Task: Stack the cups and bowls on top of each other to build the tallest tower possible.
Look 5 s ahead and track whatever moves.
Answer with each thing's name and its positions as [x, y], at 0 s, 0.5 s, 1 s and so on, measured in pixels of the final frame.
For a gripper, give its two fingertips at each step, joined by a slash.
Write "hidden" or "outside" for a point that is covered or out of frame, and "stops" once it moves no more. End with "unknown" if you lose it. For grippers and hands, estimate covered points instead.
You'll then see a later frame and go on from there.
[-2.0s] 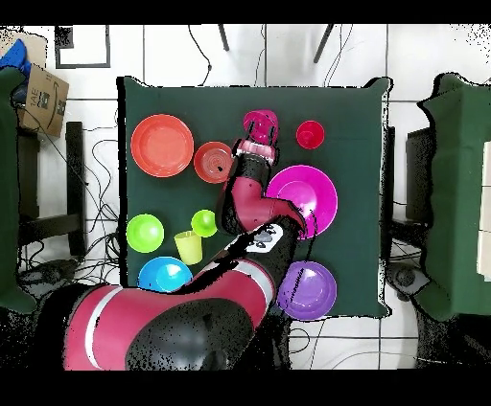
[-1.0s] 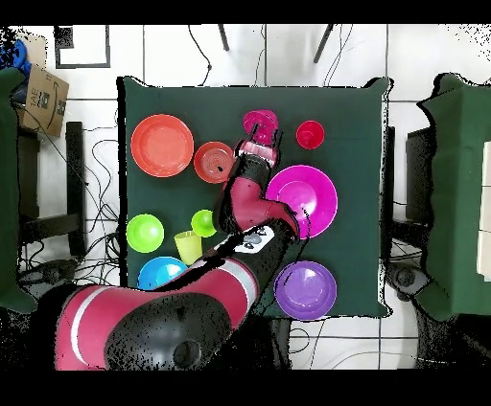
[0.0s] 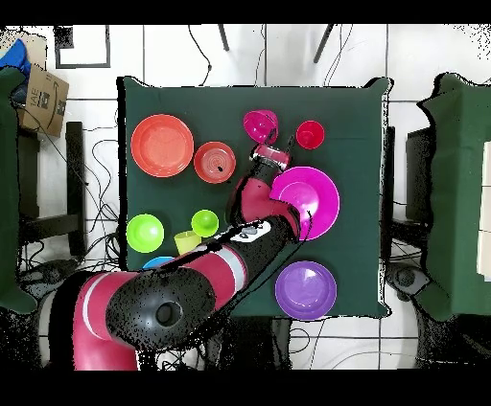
small pink bowl: [261, 126] [261, 126] [262, 123] [260, 122] [255, 126] [265, 135] [254, 146] [219, 152] [205, 162] [217, 165] [230, 170]
small orange bowl: [215, 162] [215, 162] [215, 162] [215, 162] [215, 162] [215, 162] [211, 163] [197, 175] stops
gripper: [277, 128]/[290, 133] [270, 127]/[283, 131] [276, 126]/[276, 126] [275, 127]/[275, 127] [266, 131]/[266, 131] [286, 144]/[286, 144] [264, 159]/[264, 159] [229, 162]/[229, 162] [220, 171]/[220, 171] [234, 174]/[234, 174] [248, 179]/[248, 179]

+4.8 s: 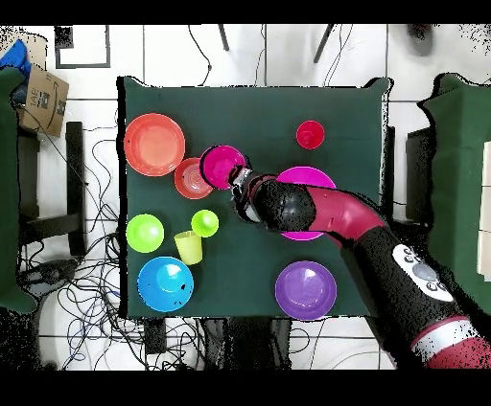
small pink bowl: [223, 167] [237, 172] [253, 176] [265, 183] [272, 189] [275, 192] [279, 191] [285, 181] [296, 168] [302, 163] [306, 160]
gripper: [239, 176]/[239, 176] [252, 181]/[252, 181] [268, 185]/[268, 185] [283, 191]/[283, 191] [287, 199]/[287, 199] [290, 201]/[290, 201] [293, 202]/[293, 202] [298, 191]/[298, 191] [311, 176]/[311, 176] [315, 172]/[315, 172] [317, 171]/[317, 171]

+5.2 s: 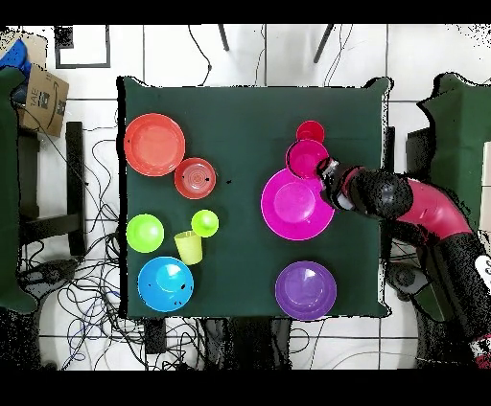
small pink bowl: [308, 159] [316, 154] [320, 153] [325, 152] [334, 152] [339, 151] [336, 151] [330, 149] [319, 144] [315, 139] [319, 135]
gripper: [320, 169]/[320, 169] [330, 162]/[330, 162] [332, 161]/[332, 161] [336, 161]/[336, 161] [352, 161]/[352, 161] [353, 160]/[353, 160] [351, 160]/[351, 160] [344, 158]/[344, 158] [331, 151]/[331, 151] [328, 148]/[328, 148] [333, 143]/[333, 143]

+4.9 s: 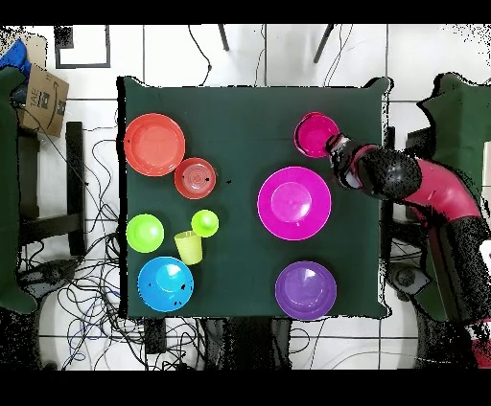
small pink bowl: [318, 136] [323, 131] [319, 131] [314, 127] [314, 123] [316, 120] [319, 122] stops
gripper: [331, 145]/[331, 145] [337, 140]/[337, 140] [330, 143]/[330, 143] [324, 137]/[324, 137] [318, 133]/[325, 140] [316, 132]/[325, 141] [318, 131]/[327, 140] [324, 128]/[334, 137] [329, 129]/[340, 138] [325, 140]/[337, 149] [312, 156]/[324, 164]

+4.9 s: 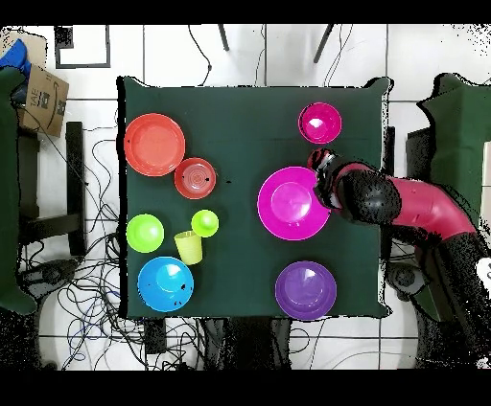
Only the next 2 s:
gripper: [315, 153]/[328, 161] [303, 166]/[316, 172] [298, 151]/[315, 155] [280, 141]/[299, 143] [239, 148]/[258, 145]

